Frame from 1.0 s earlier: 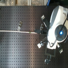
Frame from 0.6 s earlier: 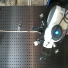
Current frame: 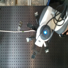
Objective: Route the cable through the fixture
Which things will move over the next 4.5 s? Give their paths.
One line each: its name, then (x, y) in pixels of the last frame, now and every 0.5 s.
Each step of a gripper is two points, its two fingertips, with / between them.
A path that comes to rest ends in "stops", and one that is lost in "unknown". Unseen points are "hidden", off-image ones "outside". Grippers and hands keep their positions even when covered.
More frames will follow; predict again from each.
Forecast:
white cable with green marker: (31, 31) (30, 29) (30, 27) (30, 27) (30, 27) stops
robot's right gripper: (40, 33)/(41, 32) (39, 29)/(39, 28) (39, 27)/(39, 26) (40, 27)/(40, 27) (39, 28)/(39, 28) (38, 27)/(38, 26) (38, 27)/(39, 26) (39, 27)/(39, 27) (39, 27)/(39, 27) (38, 27)/(39, 26)

